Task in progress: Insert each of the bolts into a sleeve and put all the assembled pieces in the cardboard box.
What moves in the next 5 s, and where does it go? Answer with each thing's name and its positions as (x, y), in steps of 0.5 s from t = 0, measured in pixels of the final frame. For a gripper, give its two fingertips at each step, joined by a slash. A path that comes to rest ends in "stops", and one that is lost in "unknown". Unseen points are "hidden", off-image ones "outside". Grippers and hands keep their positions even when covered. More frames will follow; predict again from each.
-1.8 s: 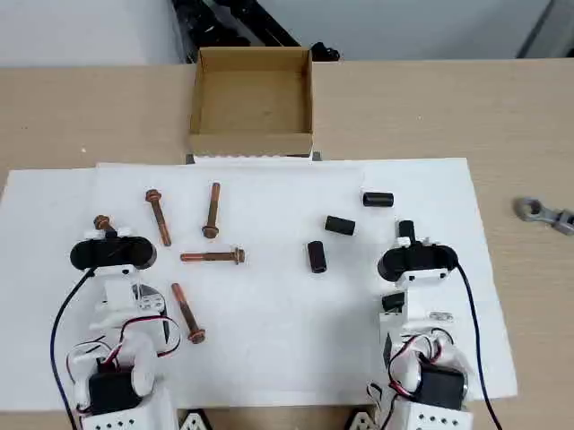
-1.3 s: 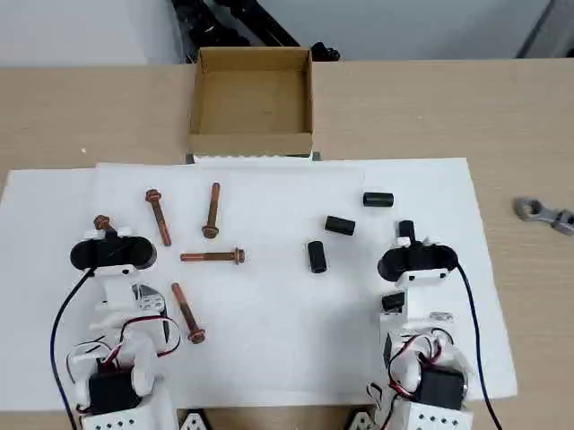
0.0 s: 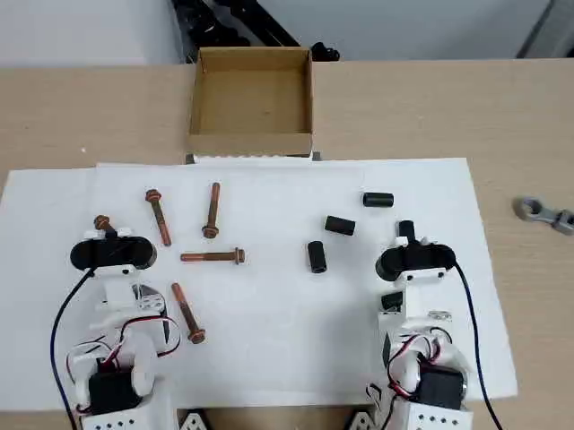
rusty flange bolt: (117, 237) (117, 237) (117, 237) (117, 237) (117, 237) (117, 237) (117, 237) (117, 238) (119, 231) (119, 226) (111, 237)
left gripper: (128, 267)/(135, 267) (100, 259)/(107, 258) (72, 252)/(79, 249) (83, 246)/(100, 237) (95, 241)/(121, 225) (97, 236)/(125, 216) (96, 237)/(121, 217) (98, 243)/(120, 225) (105, 230)/(119, 219) (107, 220)/(120, 213) (99, 228)/(112, 222)
right gripper: (402, 287)/(409, 287) (407, 268)/(415, 268) (413, 249)/(421, 249) (389, 236)/(398, 235) (365, 223)/(376, 221) (356, 222)/(368, 219) (354, 223)/(368, 219) (354, 223)/(368, 219) (350, 227)/(366, 223) (325, 243)/(349, 237) (298, 260)/(327, 251)

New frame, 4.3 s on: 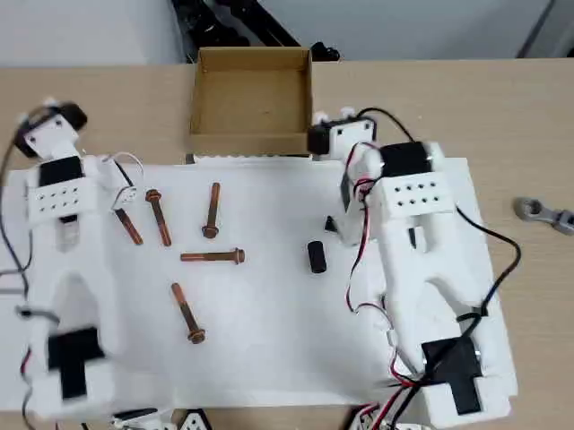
rusty flange bolt: (124, 219) (113, 236) (109, 240) (107, 242) (109, 241) (116, 240) (115, 211) (153, 176) (160, 160) (161, 152) (205, 152)
black cylindrical sleeve: (317, 257) (317, 257) (317, 257) (317, 257) (316, 256) (314, 254) (393, 185) (381, 222) (373, 224) (308, 160) (280, 184)
black cylindrical sleeve: hidden (378, 199) (378, 200) (379, 201) (380, 208) (383, 225) (385, 245) hidden hidden hidden hidden
left gripper: (111, 215)/(125, 208) (100, 227)/(114, 220) (96, 231)/(109, 224) (94, 233)/(108, 226) (97, 232)/(110, 225) (103, 229)/(117, 223) (102, 199)/(117, 193) (140, 158)/(156, 154) (147, 142)/(163, 139) (147, 136)/(164, 132) (191, 136)/(210, 134)
right gripper: (343, 234)/(364, 229) (298, 258)/(326, 249) (299, 262)/(328, 253) (302, 263)/(328, 255) (304, 261)/(325, 254) (305, 256)/(323, 252) (382, 188)/(403, 181) (367, 219)/(391, 214) (361, 221)/(384, 215) (295, 159)/(318, 150) (265, 185)/(289, 174)

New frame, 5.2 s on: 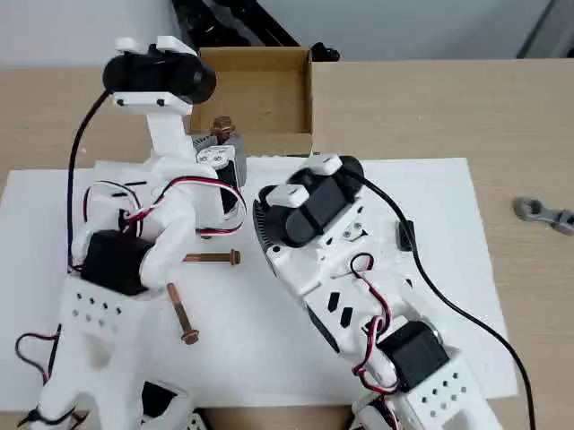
rusty flange bolt: (227, 153) (182, 109) (217, 139) (253, 168) (288, 198) (290, 200) (291, 202) (292, 202) (293, 201) (296, 209) (300, 223)
black cylindrical sleeve: (274, 203) (287, 203) (291, 217) (296, 231) (300, 245) (304, 242) stops
left gripper: (213, 137)/(232, 136) (155, 89)/(181, 84) (194, 118)/(218, 116) (232, 147)/(255, 147) (271, 176)/(291, 178) (273, 178)/(293, 180) (274, 181)/(295, 182) (276, 180)/(296, 181) (277, 179)/(297, 180) (280, 187)/(300, 190) (285, 202)/(305, 209)
right gripper: (258, 205)/(283, 193) (271, 204)/(297, 193) (277, 219)/(300, 206) (283, 234)/(304, 219) (290, 249)/(308, 232) (293, 245)/(311, 228) (297, 240)/(315, 225) stops

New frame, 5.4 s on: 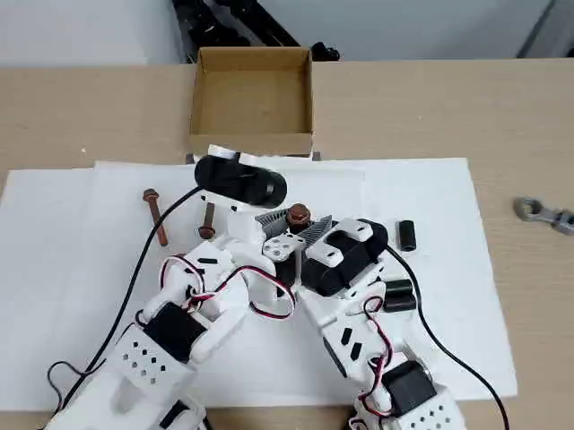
rusty flange bolt: (303, 235) (313, 232) (317, 222) hidden (274, 92) hidden hidden (300, 106) stops
black cylindrical sleeve: (308, 239) (312, 228) (316, 218) hidden (271, 86) hidden hidden (300, 97) stops
left gripper: (289, 214)/(309, 224) (276, 213)/(306, 219) (202, 199)/(219, 201) (122, 201)/(134, 201) (122, 216)/(134, 216) (127, 224)/(139, 224) (124, 198)/(140, 193) (149, 202)/(173, 200) (167, 233)/(192, 234) (184, 243)/(196, 256) (200, 247)/(199, 274)
right gripper: (297, 240)/(316, 225) (300, 230)/(323, 216) (294, 188)/(316, 178) (276, 128)/(295, 121) (264, 91)/(282, 85) (264, 95)/(292, 86) (279, 92)/(307, 85) (350, 104)/(383, 101) (383, 204)/(415, 199) (387, 232)/(420, 226) (387, 237)/(420, 230)

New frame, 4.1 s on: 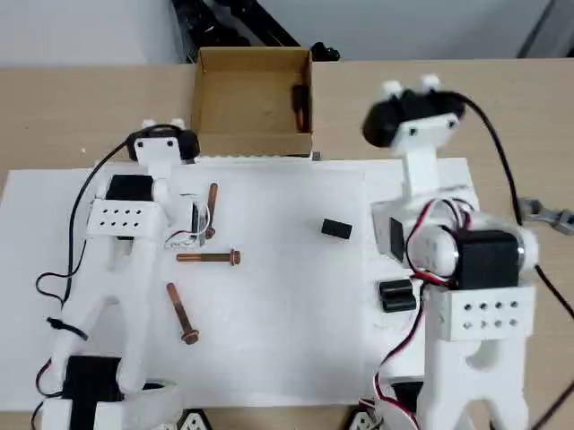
rusty flange bolt: (209, 257) (209, 257) (209, 257) (209, 257) (209, 257) (199, 252) (186, 245) (97, 244) (60, 259) stops
left gripper: (170, 240)/(195, 242) (187, 244)/(197, 260) (204, 247)/(199, 278) (214, 246)/(210, 274) (218, 250)/(215, 267) (206, 240)/(210, 253) (191, 227)/(202, 239) (85, 224)/(100, 221) (41, 240)/(55, 232) stops
right gripper: (387, 228)/(420, 223) (387, 233)/(420, 227) (387, 238)/(420, 230) (387, 238)/(420, 230) (387, 238)/(420, 230) (387, 238)/(419, 230) (387, 237)/(419, 229) (341, 231)/(369, 221) (324, 235)/(347, 217) (332, 236)/(347, 211) (334, 234)/(345, 210)

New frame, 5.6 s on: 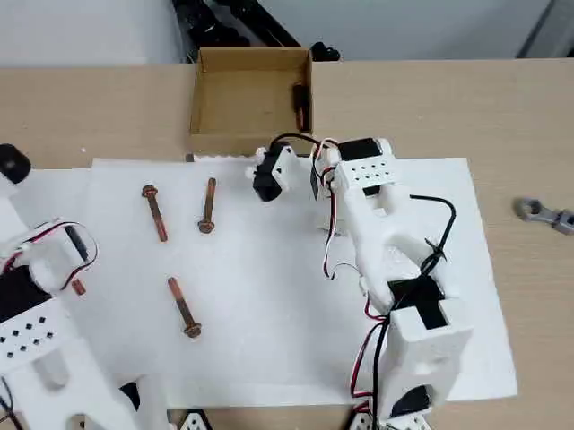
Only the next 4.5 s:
rusty flange bolt: (57, 260) (57, 258) (56, 257) (69, 221) (85, 177) (170, 169) (240, 165) (225, 185) (210, 205) (222, 219)
black cylindrical sleeve: hidden hidden hidden hidden (405, 255) (349, 257) (271, 245) (268, 246) stops
left gripper: (39, 243)/(53, 234) (38, 241)/(52, 232) (37, 240)/(51, 231) (50, 204)/(65, 196) (65, 159)/(83, 152) (153, 149)/(173, 146) (224, 144)/(246, 144) (207, 164)/(230, 164) (190, 184)/(214, 185) (203, 198)/(227, 199)
right gripper: (333, 231)/(340, 211) (330, 229)/(340, 210) (328, 227)/(339, 210) (358, 239)/(374, 227) (396, 255)/(419, 248) (337, 261)/(360, 250) (258, 249)/(282, 236) (255, 251)/(279, 236) stops

